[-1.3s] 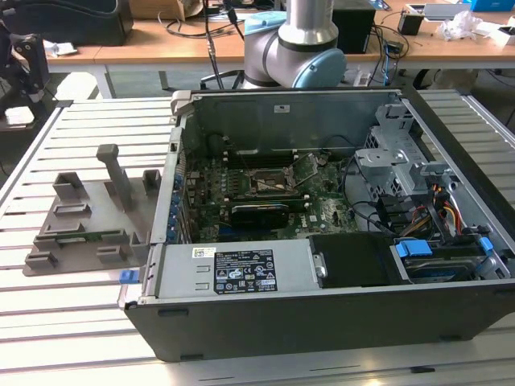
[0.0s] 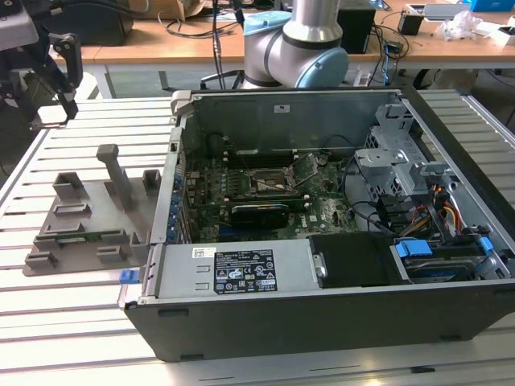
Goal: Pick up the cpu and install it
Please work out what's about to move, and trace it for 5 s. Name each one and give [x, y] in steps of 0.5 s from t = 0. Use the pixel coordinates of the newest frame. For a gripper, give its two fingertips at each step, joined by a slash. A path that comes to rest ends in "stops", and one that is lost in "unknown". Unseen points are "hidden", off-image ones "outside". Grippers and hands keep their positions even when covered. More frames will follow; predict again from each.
silver square CPU chip: [51, 117] [58, 116] [65, 116] [72, 115] [80, 115] [87, 115] [94, 114] [102, 114] [109, 114] [116, 113] [124, 112]
gripper: [74, 114]/[40, 117] [83, 114]/[48, 117] [90, 114]/[55, 117] [96, 114]/[62, 117] [103, 114]/[69, 117] [111, 114]/[77, 117] [118, 113]/[84, 116] [126, 113]/[92, 116] [131, 113]/[97, 116] [139, 112]/[106, 115] [147, 112]/[114, 115]

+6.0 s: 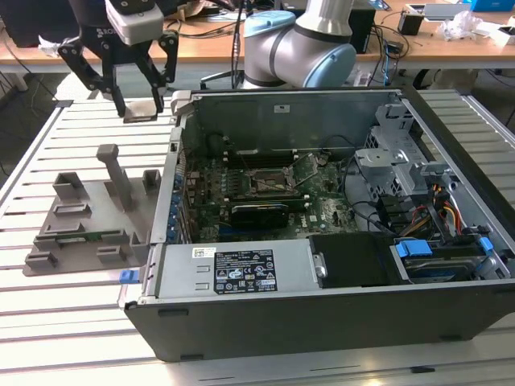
silver square CPU chip: [141, 111] [152, 110] [163, 109] [174, 109] [185, 108] [194, 107] [202, 107] [211, 106] [217, 106] [225, 106] [231, 105]
gripper: [162, 110]/[129, 113] [174, 110]/[141, 112] [186, 109]/[154, 112] [197, 109]/[166, 111] [207, 108]/[176, 111] [219, 108]/[187, 110] [226, 108]/[194, 110] [233, 108]/[201, 110] [238, 108]/[207, 110] [245, 108]/[214, 110] [251, 107]/[220, 110]

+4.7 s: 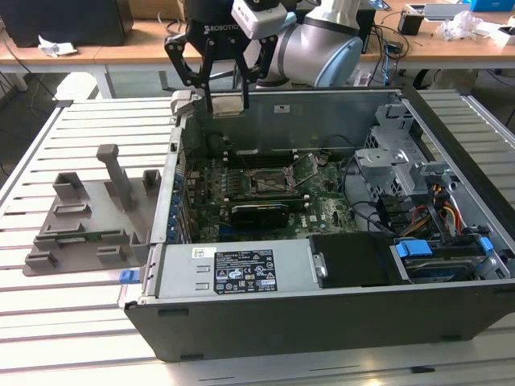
silver square CPU chip: [228, 105] [233, 105] [239, 105] [246, 105] [253, 104] [261, 104] [266, 105] [267, 109] [269, 112] [271, 114] [273, 116]
gripper: [248, 108]/[218, 110] [253, 107]/[222, 110] [259, 107]/[228, 110] [267, 107]/[236, 109] [272, 106]/[241, 109] [279, 106]/[249, 109] [285, 107]/[255, 110] [286, 111]/[256, 113] [287, 114]/[258, 117] [290, 116]/[261, 119] [292, 118]/[263, 120]

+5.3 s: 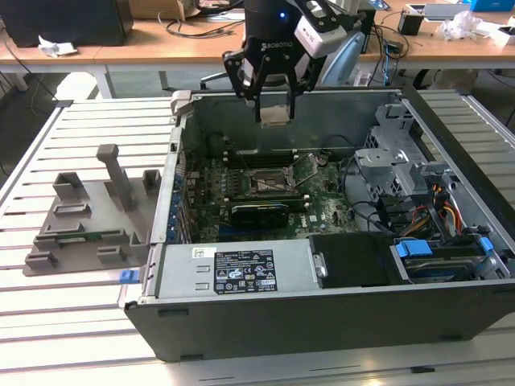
silver square CPU chip: [274, 117] [276, 118] [277, 120] [279, 122] [280, 124] [281, 125] [282, 127] [283, 129] [283, 130] stops
gripper: [292, 119]/[264, 121] [294, 120]/[265, 123] [295, 122]/[266, 124] [296, 124]/[268, 127] [297, 126]/[269, 128] [298, 127]/[270, 130] [299, 129]/[271, 131] [299, 130]/[272, 133] [300, 131]/[272, 134] stops

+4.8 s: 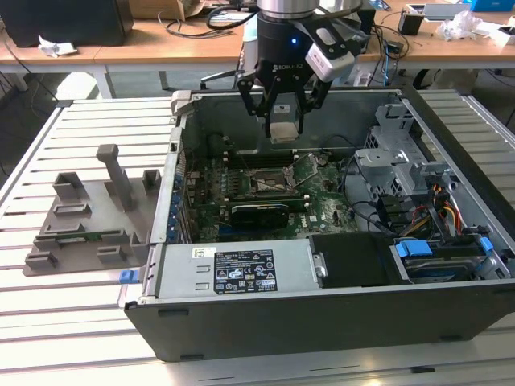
silver square CPU chip: [284, 132] [284, 133] [285, 135] [285, 135] [285, 136] [285, 138] [285, 139] [285, 139] [285, 141] stops
gripper: [300, 134]/[273, 136] [301, 135]/[273, 137] [301, 136]/[274, 138] [301, 137]/[274, 139] [301, 138]/[274, 141] [301, 139]/[274, 142] [301, 140]/[274, 142] [301, 141]/[274, 143] [301, 142]/[274, 145] stops

